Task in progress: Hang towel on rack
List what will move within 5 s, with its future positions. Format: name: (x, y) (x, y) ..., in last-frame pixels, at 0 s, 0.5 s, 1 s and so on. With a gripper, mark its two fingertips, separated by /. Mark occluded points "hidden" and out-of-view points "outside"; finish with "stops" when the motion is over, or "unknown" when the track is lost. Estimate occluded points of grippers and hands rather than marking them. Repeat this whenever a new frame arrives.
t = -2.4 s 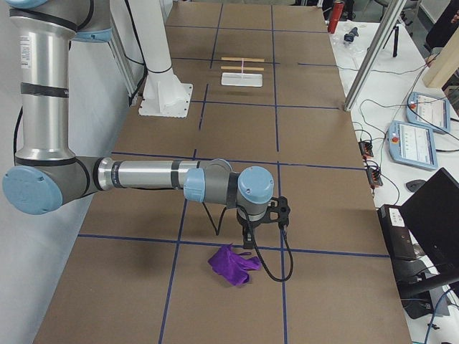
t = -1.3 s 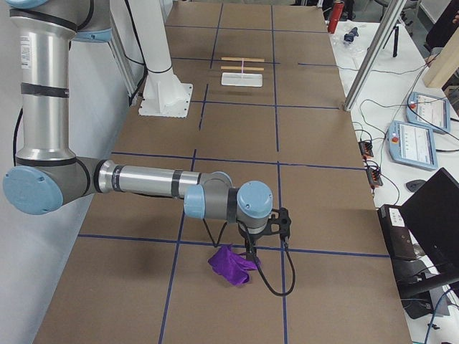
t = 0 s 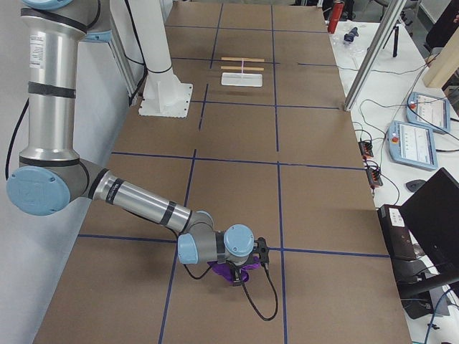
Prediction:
purple towel: (233, 267) (233, 269) (233, 271) (234, 271) (245, 248) (263, 211) (282, 173) (293, 132) (292, 96) (279, 76) (274, 69)
robot's left gripper: outside outside outside outside outside outside outside outside (283, 0)/(284, 2) (284, 11)/(288, 9) (279, 24)/(287, 18)
robot's right gripper: (232, 253)/(235, 277) (229, 257)/(231, 281) (229, 264)/(231, 274) (231, 267)/(231, 268) (243, 247)/(243, 248) (261, 216)/(261, 217) (285, 165)/(285, 166) (300, 114)/(300, 114) (297, 77)/(297, 78) (280, 58)/(280, 59) (271, 50)/(271, 51)

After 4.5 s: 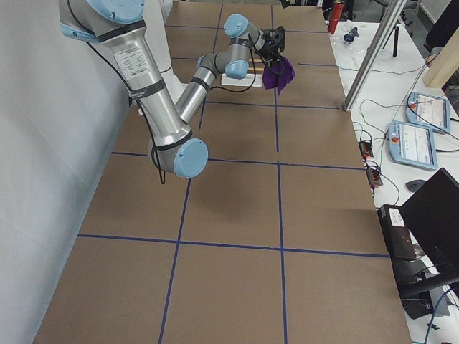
purple towel: (278, 74) (274, 69) (270, 64) (265, 58) (262, 54) (260, 54) stops
robot's left gripper: (284, 12)/(288, 9) (279, 25)/(286, 19) (275, 35)/(285, 27) (273, 40)/(283, 32) (266, 41)/(275, 35) (265, 41)/(274, 35) (266, 41)/(274, 35) (267, 44)/(275, 38) (267, 46)/(275, 41) (266, 45)/(274, 40) (265, 46)/(271, 42)
robot's right gripper: (278, 57)/(278, 58) (271, 50)/(271, 50) (271, 50)/(271, 50) (268, 46)/(268, 46) (262, 38)/(262, 39) (261, 38)/(261, 38) stops

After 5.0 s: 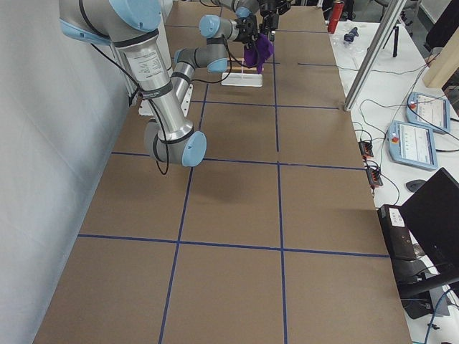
purple towel: (258, 52) (256, 51) (262, 62) (261, 59) (258, 60) (255, 61) (252, 63) (249, 64) stops
robot's left gripper: (266, 46)/(271, 42) (265, 44)/(266, 44) (265, 43)/(266, 43) (266, 42)/(266, 41) (265, 37)/(266, 37) (260, 41)/(261, 41) (255, 48)/(256, 48) (253, 51)/(253, 51) (251, 46)/(251, 46) (251, 41)/(251, 41) (251, 41)/(251, 41)
robot's right gripper: (259, 36)/(259, 36) (258, 35)/(258, 35) (256, 31)/(257, 41) (250, 33)/(251, 53) (258, 53)/(259, 74) (268, 89)/(269, 110) (266, 124)/(268, 144) (264, 149)/(265, 169) (261, 153)/(262, 172) stops

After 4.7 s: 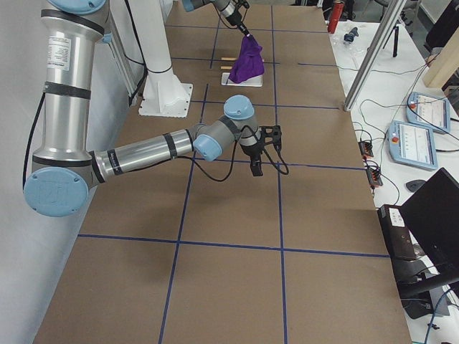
robot's left gripper: (251, 40)/(251, 40) (251, 42)/(251, 43) (250, 39)/(252, 45) (255, 29)/(256, 38) (265, 16)/(263, 27) (271, 5)/(267, 15) outside/(264, 4) outside/(257, 0) stops
robot's right gripper: (260, 155)/(260, 174) (260, 155)/(260, 175) (256, 166)/(258, 185) (248, 198)/(253, 219) (242, 222)/(249, 246) (246, 222)/(253, 245) (247, 221)/(251, 244) (246, 223)/(248, 249) (246, 232)/(244, 259) (251, 216)/(249, 242) (250, 211)/(247, 237)

